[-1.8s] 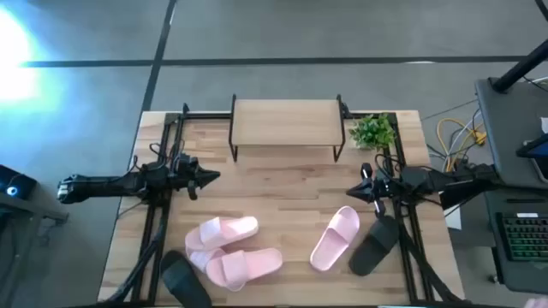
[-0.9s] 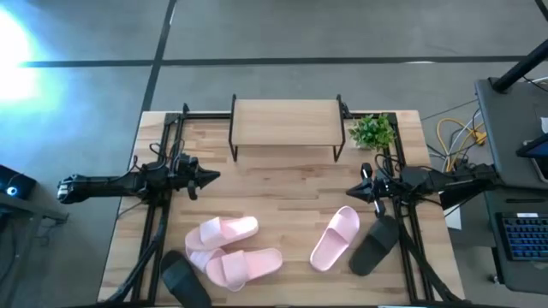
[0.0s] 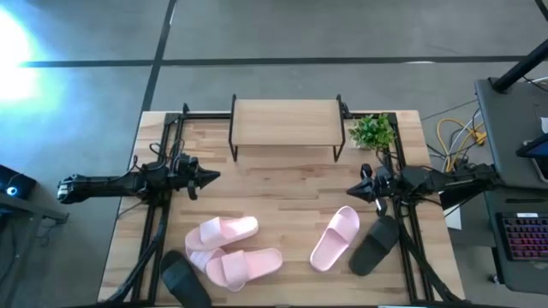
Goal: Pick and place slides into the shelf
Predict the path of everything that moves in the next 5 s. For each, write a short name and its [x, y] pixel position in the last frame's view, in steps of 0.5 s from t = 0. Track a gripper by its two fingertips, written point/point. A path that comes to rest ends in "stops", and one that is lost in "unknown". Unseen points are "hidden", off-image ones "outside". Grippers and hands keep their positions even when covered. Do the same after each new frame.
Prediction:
black slide sandal: [374, 246] [374, 246] [374, 246] [374, 246] [374, 246] [374, 246] [374, 246] [374, 246] [374, 246] [371, 244] [341, 226]
robot's right gripper: [346, 192]/[346, 192] [349, 173]/[349, 173] [366, 151]/[366, 151] [312, 178]/[312, 178] [332, 210]/[332, 210] [356, 256]/[356, 256] [390, 247]/[390, 247] [375, 244]/[384, 240] [379, 241]/[389, 235] [388, 231]/[389, 230] [339, 228]/[339, 227]

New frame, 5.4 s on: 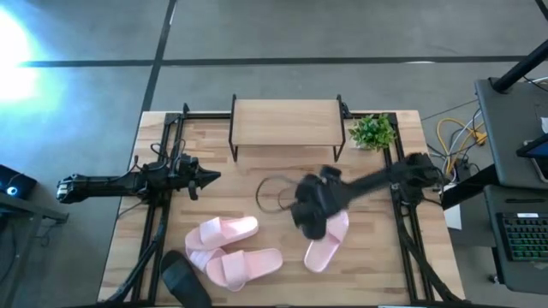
black slide sandal: [312, 208] [316, 181] [320, 171] [323, 171] [324, 168] [324, 168] [324, 167] [323, 163] [323, 151] stops
robot's left gripper: [221, 175]/[221, 175] [221, 175]/[221, 175] [221, 175]/[221, 175] [221, 175]/[221, 175] [221, 175]/[221, 175] [221, 175]/[221, 175] [221, 175]/[221, 175] [221, 175]/[221, 175] [221, 175]/[221, 175] [221, 175]/[221, 175] [209, 160]/[209, 160]
robot's right gripper: [317, 188]/[318, 188] [313, 165]/[313, 165] [320, 157]/[320, 156] [321, 161]/[323, 154] [325, 169]/[327, 160] [330, 196]/[332, 192] [324, 210]/[324, 210] [325, 192]/[325, 192] [319, 182]/[319, 182] [297, 211]/[297, 211] [289, 209]/[290, 209]

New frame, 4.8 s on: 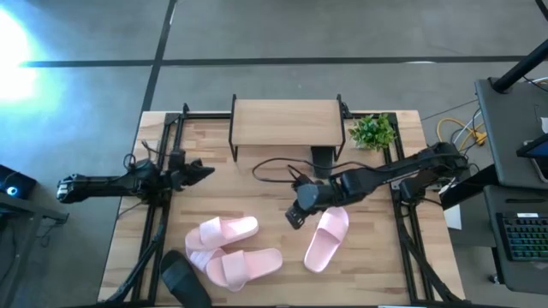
black slide sandal: [186, 281] [186, 281] [186, 281] [186, 281] [186, 281] [186, 281] [186, 281] [186, 281] [184, 280] [196, 293] [229, 242]
robot's left gripper: [216, 170]/[216, 170] [195, 150]/[195, 150] [216, 173]/[216, 173] [212, 214]/[212, 214] [203, 244]/[203, 244] [180, 276]/[180, 276] [175, 297]/[179, 301] [173, 286]/[182, 292] [170, 270]/[176, 274] [179, 289]/[179, 289] [226, 222]/[226, 222]
robot's right gripper: [290, 210]/[290, 210] [290, 209]/[290, 209] [293, 199]/[293, 199] [293, 196]/[293, 196] [294, 196]/[294, 196] [308, 203]/[308, 202] [309, 201]/[309, 200] [311, 200]/[311, 200] [311, 200]/[311, 200] [314, 199]/[314, 199] [316, 186]/[316, 186]

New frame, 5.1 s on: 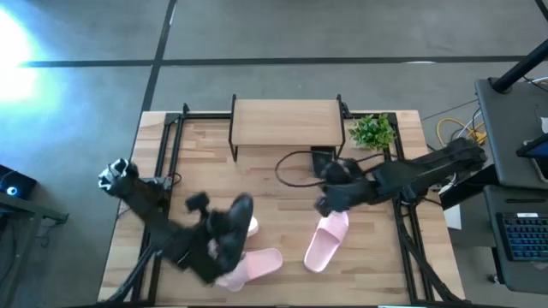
black slide sandal: [234, 233] [273, 202] [280, 198] [281, 195] [282, 193] [283, 191] [285, 189] [287, 188] [288, 187] [289, 180] [293, 163]
robot's left gripper: [230, 210]/[230, 210] [276, 182]/[276, 182] [282, 176]/[283, 180] [262, 185]/[267, 197] [265, 195]/[265, 196] [281, 187]/[281, 188] [286, 186]/[286, 186] [256, 215]/[256, 216] [238, 214]/[238, 215] [226, 210]/[226, 211] [217, 206]/[217, 207]
robot's right gripper: [319, 184]/[319, 184] [342, 179]/[342, 179] [339, 184]/[339, 183] [339, 184]/[339, 184] [339, 184]/[339, 184] [339, 184]/[339, 184] [340, 185]/[340, 185] [309, 226]/[309, 226] [284, 228]/[284, 228] [276, 218]/[276, 218] [281, 190]/[281, 190]

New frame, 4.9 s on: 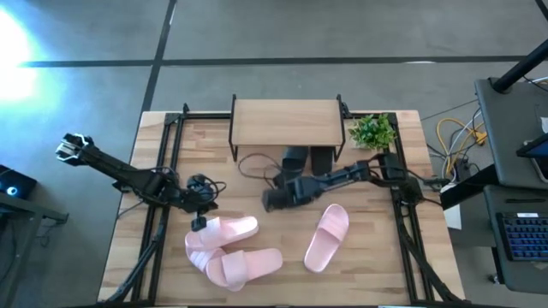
black slide sandal: [293, 164] [297, 153] stops
robot's left gripper: [218, 206]/[218, 207] [218, 204]/[218, 205] [220, 208]/[220, 209] [220, 216]/[220, 216] [220, 217]/[220, 217] [224, 214]/[223, 216] [223, 215]/[223, 217] [208, 216]/[208, 218] [207, 216]/[207, 217] [201, 226]/[201, 228] [197, 235]/[197, 237]
robot's right gripper: [281, 194]/[281, 194] [292, 183]/[292, 183] [284, 208]/[284, 208] [317, 244]/[317, 244] [335, 255]/[338, 250] [333, 254]/[337, 242] [332, 242]/[337, 230] [331, 236]/[337, 225] [332, 234]/[338, 223] [330, 240]/[335, 228] [330, 238]/[335, 227]

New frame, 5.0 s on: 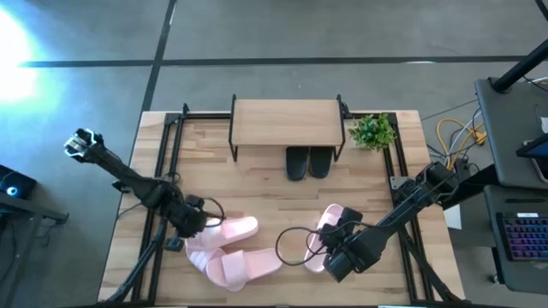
plain pink slide sandal: [327, 238] [327, 238] [327, 238] [327, 238] [327, 238] [328, 237] [329, 236] [303, 226] [277, 204] [271, 187] [271, 178]
pink slide sandal with white stripes: [222, 233] [235, 226] [245, 223] stops
robot's left gripper: [197, 235]/[197, 237] [220, 219]/[220, 221] [229, 213]/[229, 216] [216, 205]/[216, 207] [214, 224]/[214, 226] [220, 236]/[220, 238] [222, 237]/[222, 239] [217, 235]/[217, 237] [209, 214]/[209, 216] stops
robot's right gripper: [330, 238]/[335, 227] [331, 237]/[336, 226] [331, 236]/[337, 225] [331, 238]/[335, 227] [329, 234]/[332, 223] [331, 233]/[334, 222] [331, 227]/[333, 220] [309, 220]/[310, 219] [274, 183]/[274, 182] [273, 174]/[273, 174] [272, 168]/[275, 162]

